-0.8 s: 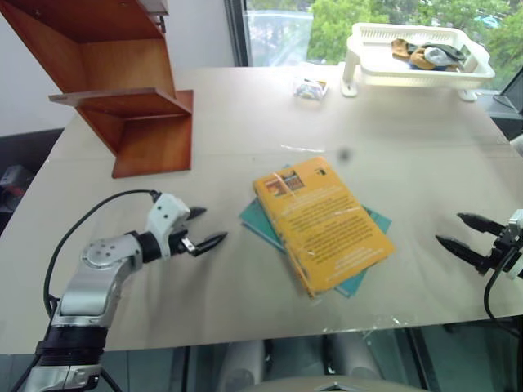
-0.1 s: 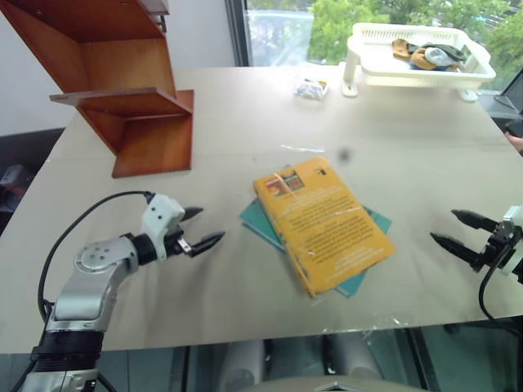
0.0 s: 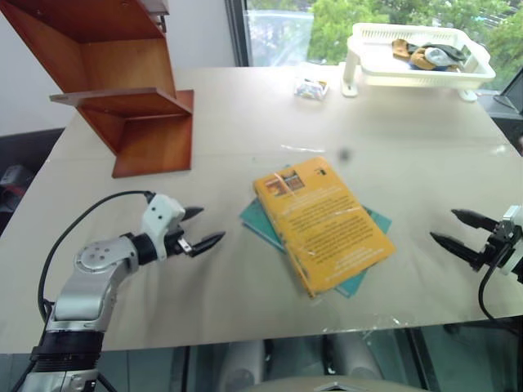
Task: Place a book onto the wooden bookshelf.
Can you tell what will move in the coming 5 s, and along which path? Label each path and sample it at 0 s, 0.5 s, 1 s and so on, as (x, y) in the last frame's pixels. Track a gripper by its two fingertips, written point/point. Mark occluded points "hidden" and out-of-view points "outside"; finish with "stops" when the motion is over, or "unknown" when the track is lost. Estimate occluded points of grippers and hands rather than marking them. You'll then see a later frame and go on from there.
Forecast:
yellow paperback book: (320, 222) (320, 222) (320, 222) (320, 222) (317, 223) (309, 224) (303, 223) (285, 221) stops
left gripper: (204, 209)/(226, 233) (210, 200)/(228, 229) (212, 194)/(224, 228) (214, 199)/(218, 238) (183, 192)/(183, 233) (140, 178)/(140, 221) (138, 180)/(138, 224) (144, 179)/(144, 222) (167, 199)/(170, 226) (191, 219)/(195, 230) (221, 235)/(228, 233)
right gripper: (450, 210)/(429, 233) (435, 208)/(415, 230) (416, 204)/(398, 228) (398, 198)/(383, 227) (371, 199)/(362, 233) (342, 204)/(338, 243) (355, 196)/(351, 233) (326, 202)/(325, 238) (357, 193)/(357, 235) (389, 184)/(388, 231) (425, 171)/(424, 224)

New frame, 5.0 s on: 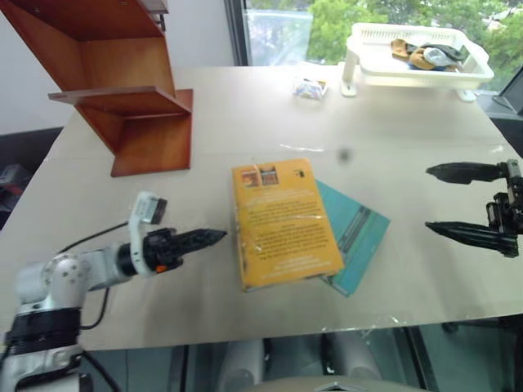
yellow paperback book: (281, 222) (287, 221) (293, 218) (297, 147) (271, 72) (223, 42) (176, 41) (135, 53) (115, 67) (109, 71) (116, 73)
left gripper: (221, 235)/(228, 233) (241, 233)/(242, 227) (251, 232)/(254, 226) (241, 179)/(251, 180) (209, 90)/(217, 102) (165, 35)/(169, 54) (130, 32)/(132, 48) (100, 46)/(100, 59) (80, 59)/(80, 72) (74, 65)/(74, 78) (64, 66)/(68, 108)
right gripper: (425, 171)/(424, 224) (439, 172)/(435, 224) (448, 171)/(442, 224) (472, 150)/(468, 196) outside outside outside outside outside outside outside

